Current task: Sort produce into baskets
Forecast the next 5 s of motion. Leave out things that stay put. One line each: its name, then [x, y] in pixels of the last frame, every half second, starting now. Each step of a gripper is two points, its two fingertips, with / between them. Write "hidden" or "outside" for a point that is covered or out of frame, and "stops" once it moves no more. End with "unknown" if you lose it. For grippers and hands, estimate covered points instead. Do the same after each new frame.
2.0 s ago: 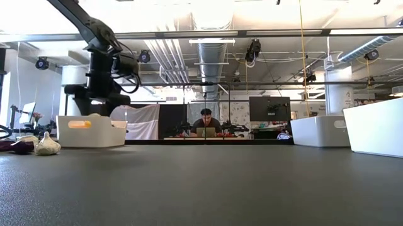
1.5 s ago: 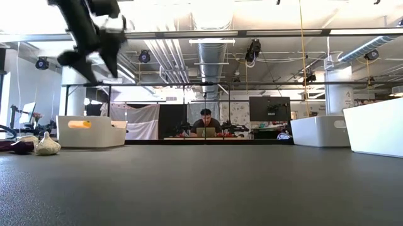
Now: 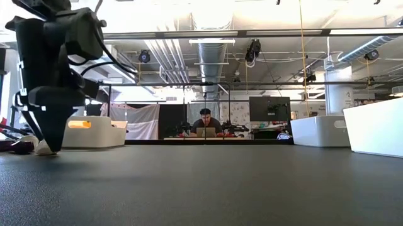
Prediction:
white garlic bulb: [47, 146] [64, 141] [179, 118] [248, 129] [255, 144] [256, 145] [256, 145] [256, 145] [256, 145] [271, 122] [340, 94]
left gripper: [43, 143]/[55, 152] [62, 139]/[71, 150] [173, 119]/[189, 121] [241, 131]/[259, 132] [239, 138]/[255, 136] [202, 77]/[211, 65] [161, 60]/[166, 40] [145, 67]/[149, 46] [144, 71]/[148, 51] [144, 70]/[149, 50] [149, 65]/[154, 47]
right gripper: outside outside outside outside [335, 35]/[337, 31] [290, 69]/[293, 64] [261, 112]/[264, 107] [255, 145]/[257, 140] [256, 155]/[257, 149] [275, 129]/[273, 124] [343, 99]/[340, 94]

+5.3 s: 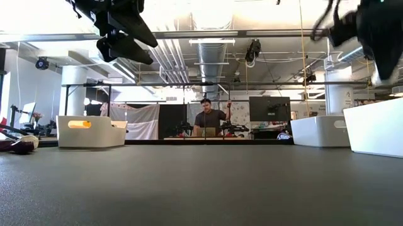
left gripper: [152, 63]/[157, 45] [152, 63]/[158, 45] [152, 63]/[158, 44] [153, 62]/[158, 43] [154, 60]/[159, 41] [156, 58]/[160, 39] [162, 50]/[166, 31] [165, 46]/[168, 27] [167, 43]/[170, 24] [169, 40]/[172, 19] [170, 38]/[173, 18]
right gripper: [384, 80]/[380, 77] [388, 126]/[382, 122] [378, 136]/[373, 131] [377, 128]/[372, 123] [386, 100]/[378, 93] [394, 72]/[384, 64] outside outside outside outside outside

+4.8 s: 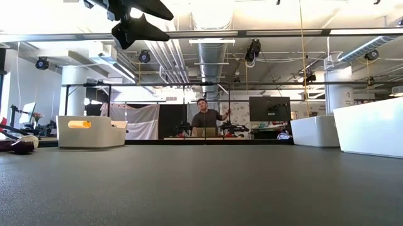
left gripper: [170, 38]/[173, 18] [170, 38]/[174, 18] [171, 38]/[174, 18] [171, 38]/[174, 18] [170, 37]/[173, 14] [173, 28]/[176, 3] [175, 19]/[177, 0] [175, 18]/[177, 0] [175, 19]/[177, 0] stops
right gripper: outside outside outside [395, 24]/[389, 21] [398, 123]/[390, 119] [394, 139]/[383, 133] [392, 117]/[380, 112] outside outside outside outside

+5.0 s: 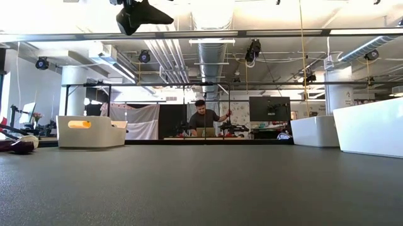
lumpy white vegetable: hidden hidden [393, 73] [390, 93] [385, 108] hidden hidden hidden hidden hidden hidden
left gripper: [174, 21]/[174, 0] [175, 15]/[176, 0] [176, 8]/[178, 0] [177, 5]/[178, 0] [178, 5]/[179, 0] [178, 5]/[179, 0] [178, 5]/[179, 0] [177, 7]/[178, 0] [175, 10]/[177, 0] stops
right gripper: outside outside [402, 68]/[392, 65] [400, 93]/[390, 88] [396, 119]/[383, 112] [395, 127]/[380, 121] outside outside outside outside outside

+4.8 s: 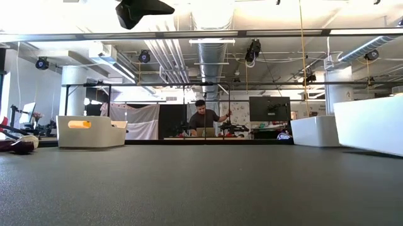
left gripper: [175, 11]/[176, 0] [176, 10]/[177, 0] [175, 11]/[177, 0] [175, 12]/[176, 0] [175, 13]/[176, 0] [174, 14]/[176, 0] [175, 14]/[176, 0] [174, 7]/[176, 0] [174, 0]/[176, 0] stops
right gripper: outside outside outside outside outside outside outside outside [402, 127]/[390, 121] [402, 109]/[397, 99] outside

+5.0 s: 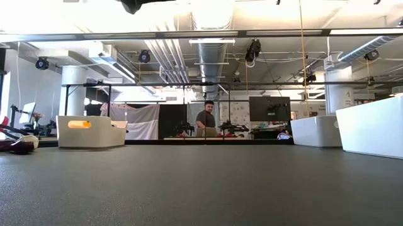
right gripper: outside outside outside outside outside outside outside [402, 97]/[402, 92] [402, 93]/[390, 90] outside outside

